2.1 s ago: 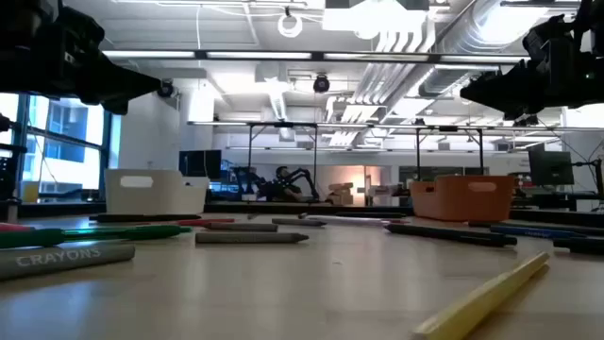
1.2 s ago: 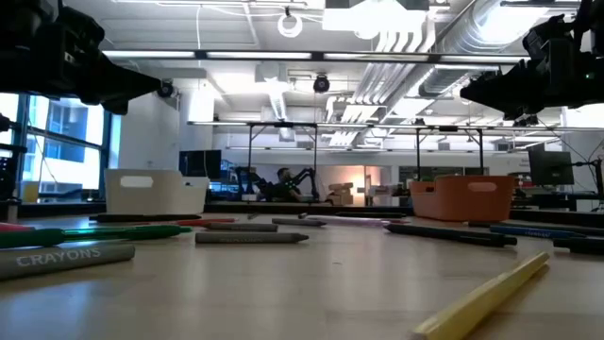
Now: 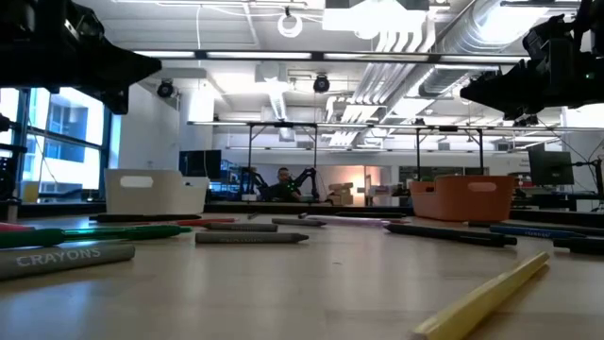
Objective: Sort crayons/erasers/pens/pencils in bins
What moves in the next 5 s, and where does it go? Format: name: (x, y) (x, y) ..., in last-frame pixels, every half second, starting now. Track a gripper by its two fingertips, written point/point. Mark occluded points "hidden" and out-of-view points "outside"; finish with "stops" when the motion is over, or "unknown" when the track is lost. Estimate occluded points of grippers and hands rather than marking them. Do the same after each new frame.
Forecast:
red pencil: (176, 223) (176, 223) (176, 223) (176, 223) (176, 223) (176, 223) (176, 223) (176, 223) (172, 223) (164, 223) (159, 222)
robot's left gripper: (162, 65)/(162, 65) (165, 66)/(164, 66) (160, 59)/(160, 59) (166, 57)/(166, 57) (195, 88)/(195, 88) (209, 122)/(209, 122) (209, 156)/(209, 155) (199, 193)/(205, 191) (200, 218)/(208, 218) (191, 222)/(196, 223) (190, 224)/(190, 224)

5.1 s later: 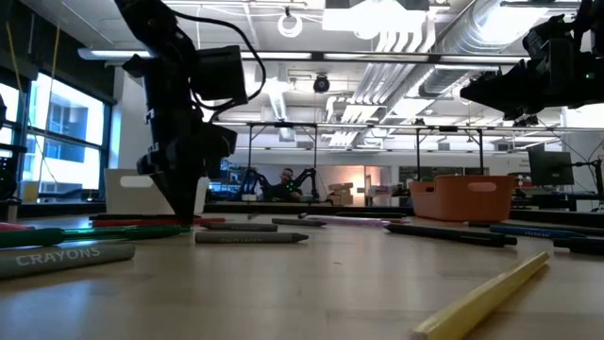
red pencil: (159, 222) (163, 178) (181, 145) (192, 127) hidden hidden hidden hidden hidden hidden hidden
robot's left gripper: (190, 222)/(190, 222) (194, 173)/(194, 173) (213, 113)/(213, 113) (196, 130)/(196, 130) (187, 163)/(187, 163) (183, 163)/(183, 163) (217, 127)/(217, 127) (237, 101)/(237, 101) (226, 105)/(226, 105) (224, 108)/(224, 108) (225, 101)/(225, 101)
robot's right gripper: (461, 95)/(461, 95) (461, 95)/(461, 95) (461, 95)/(461, 95) (461, 95)/(461, 95) (461, 95)/(461, 95) (461, 95)/(461, 95) (461, 95)/(461, 95) (461, 95)/(461, 95) (461, 95)/(461, 95) (469, 40)/(469, 40) (451, 4)/(451, 4)

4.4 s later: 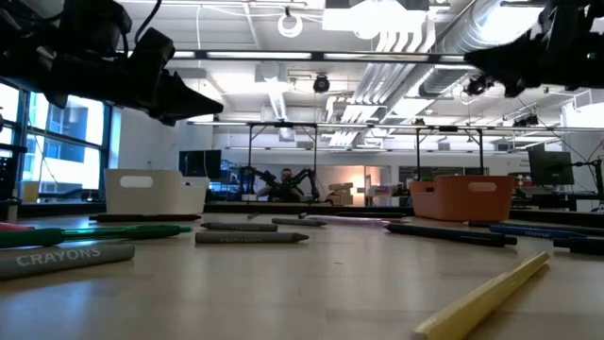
blue pen: (537, 232) (537, 232) (537, 232) (537, 232) (537, 232) (537, 232) (542, 232) (539, 228) (498, 201) (425, 157) hidden
robot's left gripper: (224, 107)/(224, 107) (225, 104)/(225, 104) (226, 95)/(226, 95) (226, 95)/(226, 95) (225, 96)/(225, 96) stops
robot's right gripper: (464, 55)/(464, 55) (461, 6)/(461, 6) (410, 60)/(410, 60) (442, 140)/(442, 140) (501, 193)/(508, 196) (532, 236)/(545, 237) (544, 244)/(547, 244) (543, 236)/(545, 236) (505, 206)/(507, 207) (422, 158)/(423, 159) (373, 123)/(374, 124)

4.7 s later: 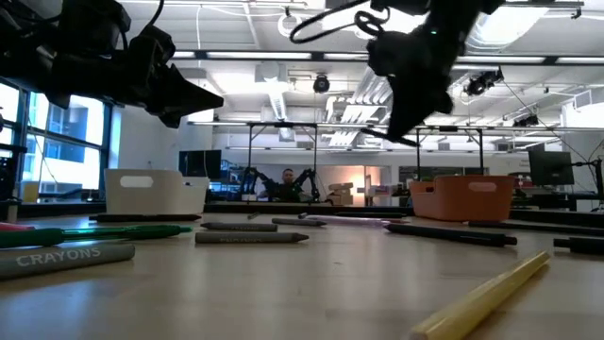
robot's right gripper: (389, 138)/(390, 139) (385, 126)/(387, 127) (417, 140)/(418, 141) (439, 191)/(441, 190) (442, 216)/(443, 215) (440, 216)/(444, 215) (438, 196)/(441, 196) (438, 178)/(440, 178) (418, 158)/(418, 158) (364, 121)/(364, 121) (341, 111)/(341, 111)

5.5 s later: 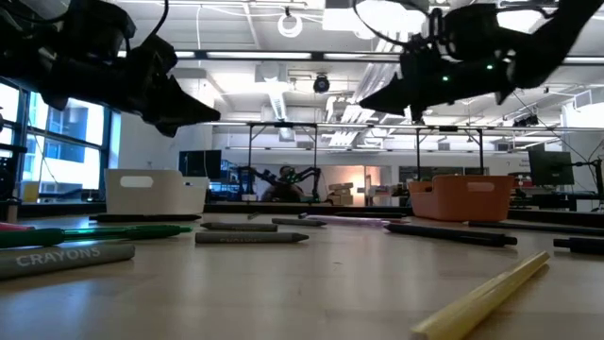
white plastic bin: (156, 193) (156, 193) (156, 193) (156, 193) (153, 189) (149, 186) (144, 186) (140, 188) stops
robot's left gripper: (222, 116)/(222, 116) (216, 132)/(216, 132) (178, 152)/(178, 152) (174, 206)/(174, 207) (177, 213)/(177, 214) (173, 215)/(173, 216) (165, 219)/(164, 219) (167, 208)/(165, 209) (176, 177)/(173, 178) (165, 159)/(168, 162) (168, 164)/(171, 166)
robot's right gripper: (361, 105)/(361, 105) (374, 93)/(374, 93) (381, 88)/(381, 88) stops

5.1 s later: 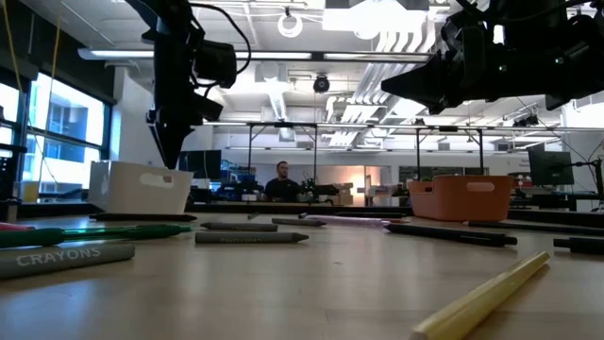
white plastic bin: (140, 189) (140, 189) (140, 188) (147, 186) (158, 183) (152, 182) (141, 183) (136, 184) (134, 184) (131, 189) (128, 193)
robot's left gripper: (169, 165)/(172, 167) (170, 172)/(173, 174) (169, 176)/(171, 177) (167, 176)/(167, 176) (166, 161)/(166, 161) (149, 161)/(149, 161) (141, 162)/(141, 162) (139, 164)/(139, 164) (132, 162)/(130, 163) (123, 159)/(118, 160) (127, 152)/(121, 153)

